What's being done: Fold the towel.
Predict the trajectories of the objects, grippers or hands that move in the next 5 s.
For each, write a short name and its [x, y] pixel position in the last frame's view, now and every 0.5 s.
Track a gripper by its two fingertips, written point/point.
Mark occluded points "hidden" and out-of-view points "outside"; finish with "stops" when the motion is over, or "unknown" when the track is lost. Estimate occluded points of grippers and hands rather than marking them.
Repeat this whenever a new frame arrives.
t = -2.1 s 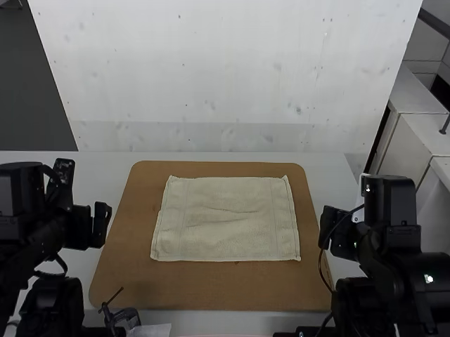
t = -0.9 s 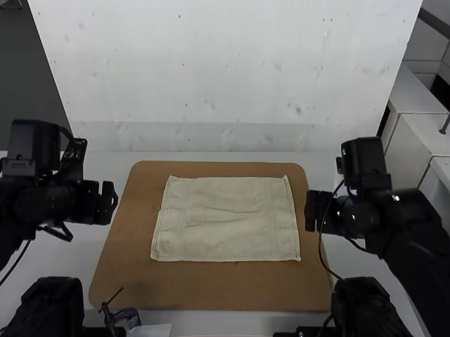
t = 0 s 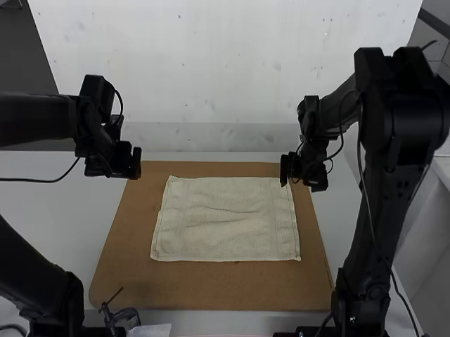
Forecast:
beige towel: [226, 219] [226, 219] [226, 219] [226, 219] [226, 219] [226, 219] [226, 208] [226, 194] [226, 203] [228, 214] [228, 220]
left gripper: [108, 174]/[139, 175] [110, 174]/[141, 175] [114, 180]/[143, 181] [136, 184]/[165, 187] [151, 180]/[176, 183] [168, 186]/[171, 187] [166, 173]/[169, 173] [160, 160]/[163, 160] [155, 181]/[159, 182] [155, 208]/[158, 209] [156, 225]/[160, 225]
right gripper: [283, 187]/[309, 187] [277, 182]/[303, 185] [279, 183]/[287, 183] [279, 183]/[283, 183] [280, 183]/[283, 183] [281, 185]/[284, 185] [282, 171]/[286, 171] [286, 158]/[289, 158] [288, 178]/[292, 178] [292, 195]/[295, 195] [291, 207]/[295, 207]

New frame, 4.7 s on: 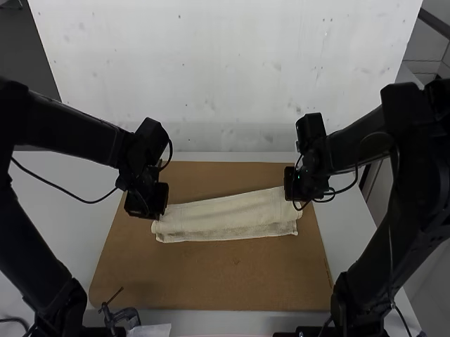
beige towel: [229, 218] [228, 221] [227, 221] [227, 221] [227, 221] [238, 220] [262, 216] [269, 213] [254, 213] [249, 212] [244, 211]
left gripper: [155, 219]/[158, 220] [157, 228]/[161, 229] [158, 218]/[162, 219] [140, 209]/[169, 211] [138, 204]/[167, 206] [135, 198]/[165, 198] [132, 193]/[163, 193] [130, 197]/[160, 197] [128, 201]/[158, 202] [126, 204]/[157, 205] [125, 206]/[155, 207]
right gripper: [293, 201]/[297, 201] [290, 210]/[293, 210] [289, 212]/[293, 212] [282, 216]/[302, 218] [285, 219]/[296, 220] [298, 220]/[302, 220] [322, 214]/[326, 215] [306, 206]/[310, 206] [247, 206]/[251, 206] [232, 206]/[236, 206] [216, 207]/[221, 206]

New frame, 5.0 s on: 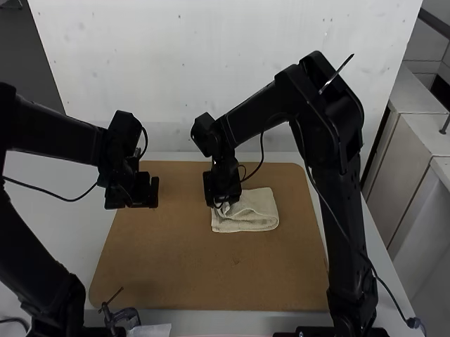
left gripper: [125, 206]/[155, 207] [125, 206]/[155, 207] [126, 204]/[156, 205] [121, 199]/[151, 199] [116, 193]/[147, 193] [105, 180]/[135, 179] [88, 162]/[119, 160] [71, 144]/[102, 141] [54, 149]/[86, 145] [69, 198]/[100, 196] [75, 210]/[106, 209]
right gripper: [216, 207]/[221, 206] [219, 188]/[226, 188] [210, 210]/[215, 209] [227, 194]/[242, 195] [244, 178]/[268, 180] [266, 168]/[295, 171] [293, 161]/[323, 167] [320, 155]/[350, 162] [325, 156]/[355, 163] [324, 186]/[355, 191] [322, 204]/[353, 208]

